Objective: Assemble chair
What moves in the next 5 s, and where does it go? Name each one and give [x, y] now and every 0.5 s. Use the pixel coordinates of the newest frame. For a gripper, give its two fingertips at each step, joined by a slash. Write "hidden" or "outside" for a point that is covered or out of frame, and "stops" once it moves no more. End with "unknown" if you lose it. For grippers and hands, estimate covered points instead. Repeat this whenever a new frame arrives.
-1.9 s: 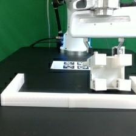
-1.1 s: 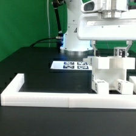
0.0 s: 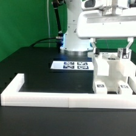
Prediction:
white toy chair: [111, 73] [111, 73] [111, 73] [111, 73] [111, 72] [110, 72] [109, 71] stops
gripper: [99, 54]/[123, 54] [107, 44]/[128, 43] [102, 45]/[122, 43] [100, 43]/[118, 41] [100, 53]/[118, 53] [100, 58]/[117, 58] [95, 56]/[112, 57] [84, 51]/[102, 51] [84, 51]/[103, 50] [78, 50]/[97, 50] [76, 52]/[95, 52]

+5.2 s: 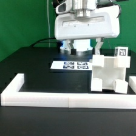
white toy chair: [109, 72] [108, 73] stops
gripper: [75, 54]/[94, 54] [72, 60]/[91, 61] [71, 58]/[90, 58] [78, 48]/[97, 46] [82, 46]/[100, 44] [82, 48]/[99, 47] [90, 47]/[108, 45] [95, 47]/[112, 45] [104, 50]/[122, 49] [105, 56]/[123, 56] [101, 63]/[118, 63]

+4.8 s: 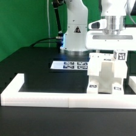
white toy chair: [107, 73] [107, 73] [106, 73] [106, 73] [104, 73] [102, 73] [101, 73] [100, 73] [99, 73] [96, 73] [90, 73]
gripper: [103, 61]/[120, 62] [101, 63]/[118, 64] [96, 66]/[114, 67] [96, 66]/[113, 67] [95, 68]/[113, 69] [94, 68]/[112, 69] [95, 68]/[112, 70] [98, 71]/[115, 73] [104, 71]/[121, 73] [100, 71]/[118, 73] [96, 72]/[113, 75]

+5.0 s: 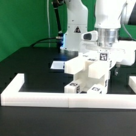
white toy chair: [90, 73] [90, 73] [89, 73] [87, 73] [85, 73] stops
white cube nut with tags: [106, 74] [106, 74] [106, 74] [106, 74] [106, 74] [106, 74] [104, 74] [102, 73] [101, 72] hidden hidden
gripper: [96, 72]/[113, 75] [97, 72]/[114, 75] [96, 73]/[114, 76] [95, 73]/[113, 76] [96, 73]/[113, 76] [95, 73]/[112, 76] [100, 74]/[108, 75] [100, 74]/[107, 75] [99, 69]/[106, 71] [102, 59]/[109, 59] [103, 58]/[110, 58]

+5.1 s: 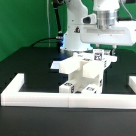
white cube nut with tags: [106, 54] [102, 46] [95, 42] [90, 42] [84, 42] [79, 41] [75, 42] [74, 46] [75, 47] stops
gripper: [104, 56]/[111, 57] [101, 46]/[108, 46] [95, 43]/[103, 43] [84, 42]/[93, 42] [82, 42]/[91, 42] [72, 42]/[81, 41] [70, 43]/[80, 42] [68, 49]/[77, 48] [69, 49]/[79, 48] [69, 50]/[79, 49] [69, 50]/[79, 49]

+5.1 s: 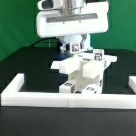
white cube nut with tags: [75, 48] [75, 48] [75, 48] [74, 49] [74, 50] [73, 51] stops
gripper: [69, 50]/[79, 49] [69, 50]/[79, 49] [71, 50]/[80, 49] [69, 51]/[78, 51] [68, 53]/[78, 52] [68, 53]/[77, 52] [62, 53]/[83, 52] [62, 53]/[83, 52] [63, 49]/[84, 48] [63, 47]/[84, 46] [59, 49]/[81, 48]

